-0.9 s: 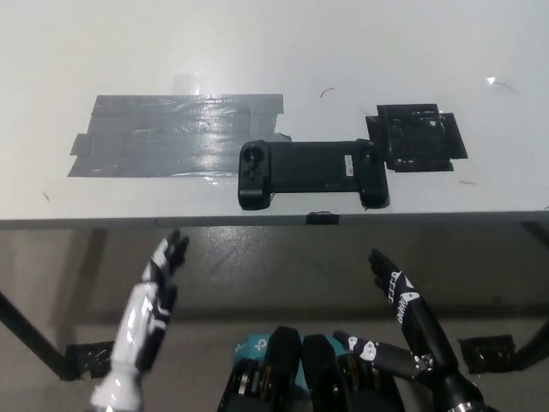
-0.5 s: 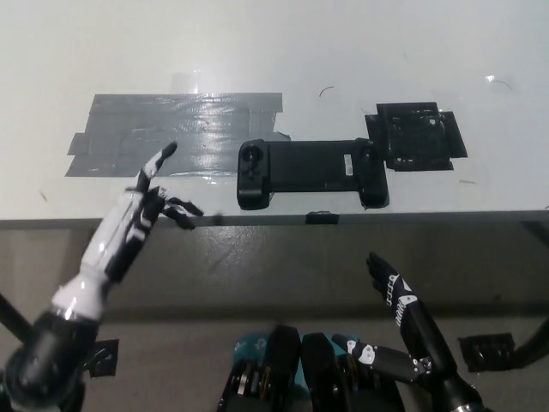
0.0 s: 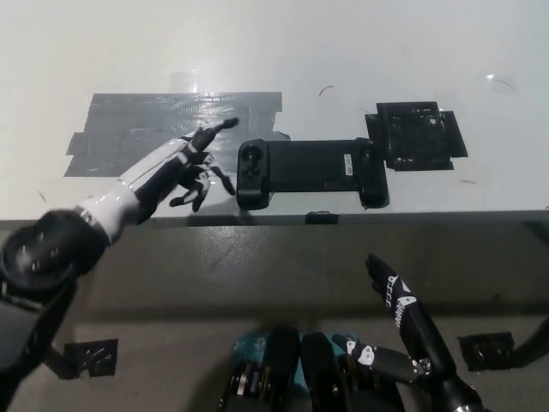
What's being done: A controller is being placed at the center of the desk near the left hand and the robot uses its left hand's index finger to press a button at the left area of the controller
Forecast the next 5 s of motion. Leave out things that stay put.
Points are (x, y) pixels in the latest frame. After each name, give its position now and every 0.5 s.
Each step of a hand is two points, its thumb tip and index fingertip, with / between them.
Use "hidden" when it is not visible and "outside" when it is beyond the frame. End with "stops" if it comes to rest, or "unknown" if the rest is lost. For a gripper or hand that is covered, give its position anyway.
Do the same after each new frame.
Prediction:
left robot hand: (211, 131)/(237, 121) (228, 132)/(251, 153) (237, 117)/(266, 159) (241, 103)/(272, 144) (239, 115)/(255, 151) (220, 112)/(230, 149) (215, 121)/(228, 161) (220, 124)/(243, 172) (234, 130)/(250, 174) (239, 127)/(253, 168) (242, 118)/(253, 158)
right robot hand: (334, 338)/(371, 255) (334, 340)/(370, 255) (333, 340)/(368, 254) (333, 333)/(364, 250) (332, 325)/(360, 244) (330, 324)/(358, 240) (327, 322)/(357, 235) (326, 321)/(356, 233) stops

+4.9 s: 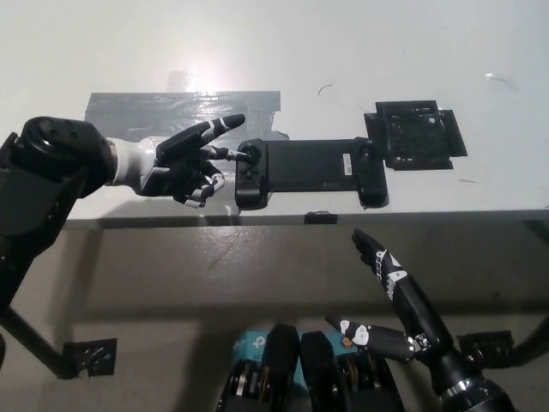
left robot hand: (243, 118)/(254, 159) (240, 118)/(247, 156) (245, 127)/(252, 163) (248, 130)/(255, 165) (249, 134)/(256, 166) (249, 141)/(256, 167) (251, 147)/(256, 167) (254, 151)/(267, 177) (244, 129)/(271, 157) (231, 237)/(268, 241) (220, 280)/(246, 266)
right robot hand: (327, 318)/(356, 230) (327, 318)/(356, 230) (327, 319)/(356, 230) (327, 317)/(356, 229) (327, 317)/(355, 231) (328, 321)/(356, 236) (329, 324)/(356, 243) (328, 318)/(354, 235) (324, 305)/(351, 220) (323, 301)/(349, 214) (325, 325)/(353, 236)

